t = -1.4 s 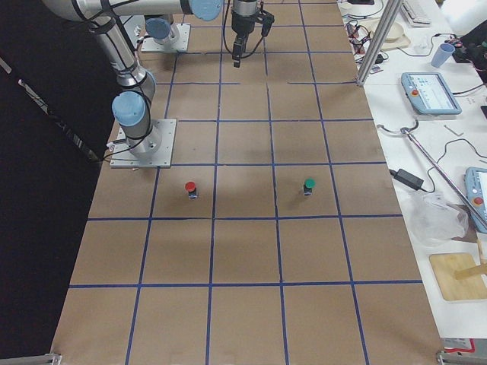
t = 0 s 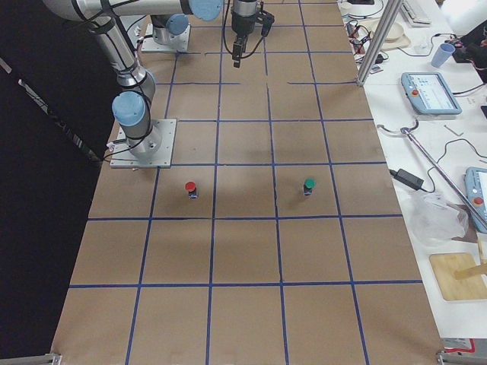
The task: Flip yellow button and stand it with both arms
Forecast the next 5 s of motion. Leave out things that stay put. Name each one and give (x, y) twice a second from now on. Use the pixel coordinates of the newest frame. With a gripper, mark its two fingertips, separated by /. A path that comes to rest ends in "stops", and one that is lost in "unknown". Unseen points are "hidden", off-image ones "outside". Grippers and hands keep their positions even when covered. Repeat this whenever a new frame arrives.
robot's left gripper: outside/(238, 2) (245, 4)/(235, 9) (240, 10)/(229, 14) (240, 10)/(230, 14) (240, 10)/(231, 14) (238, 11)/(235, 13) (241, 9)/(237, 11) (243, 17)/(239, 17) (246, 19)/(244, 15) (243, 10)/(243, 4) (242, 4)/outside
robot's right gripper: (243, 53)/(237, 67) (243, 53)/(237, 67) (243, 52)/(237, 66) (242, 51)/(237, 65) (242, 50)/(237, 65) (241, 47)/(236, 63) (238, 47)/(233, 62) (238, 45)/(232, 61) (245, 39)/(231, 54) (251, 24)/(231, 36) (258, 5)/(234, 12)

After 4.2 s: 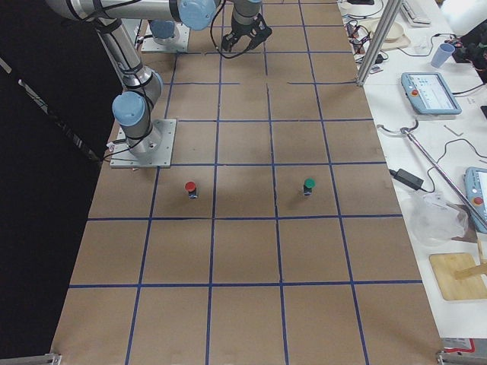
robot's left gripper: (245, 17)/(244, 12) (243, 6)/outside (241, 3)/outside outside (242, 1)/outside (242, 1)/outside (242, 1)/outside (242, 1)/outside (241, 1)/outside (241, 3)/outside (241, 5)/outside
robot's right gripper: (247, 35)/(230, 50) (253, 16)/(231, 27) (260, 4)/(236, 9) (258, 8)/(235, 9) (250, 4)/(226, 5) (247, 2)/(224, 3) (249, 1)/(226, 2) (246, 0)/(224, 1) outside outside (243, 3)/(233, 3)

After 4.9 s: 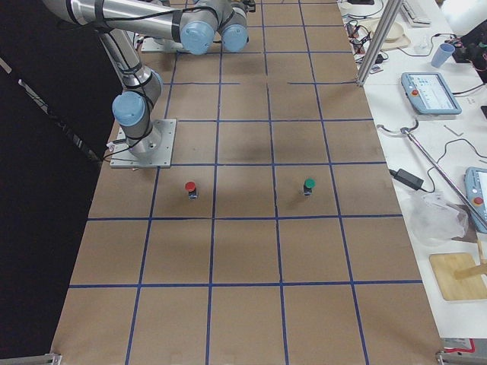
yellow push button: hidden hidden (239, 77) (242, 102) (247, 135) (251, 163) (258, 176) (261, 183) (263, 185) stops
robot's left gripper: (240, 5)/outside (247, 6)/outside (257, 10)/outside (256, 10)/(260, 11) outside outside outside outside stops
robot's right gripper: outside (244, 21)/(234, 23) (242, 61)/(234, 66) (244, 104)/(239, 111) (251, 136)/(249, 144) (252, 158)/(251, 166) (259, 171)/(259, 179) (261, 178)/(261, 187) stops

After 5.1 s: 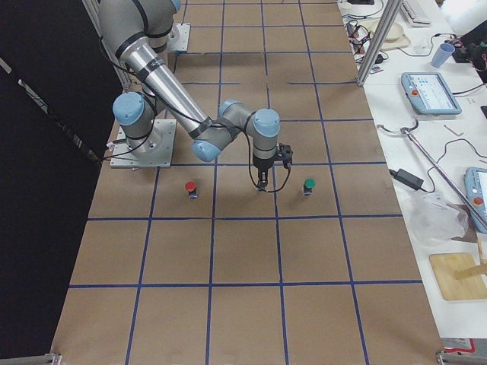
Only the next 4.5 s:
robot's right gripper: (261, 179)/(261, 187) (261, 176)/(262, 189) (262, 173)/(262, 189) (257, 154)/(255, 174) (256, 107)/(253, 124) (239, 68)/(237, 83) (236, 54)/(235, 69) stops

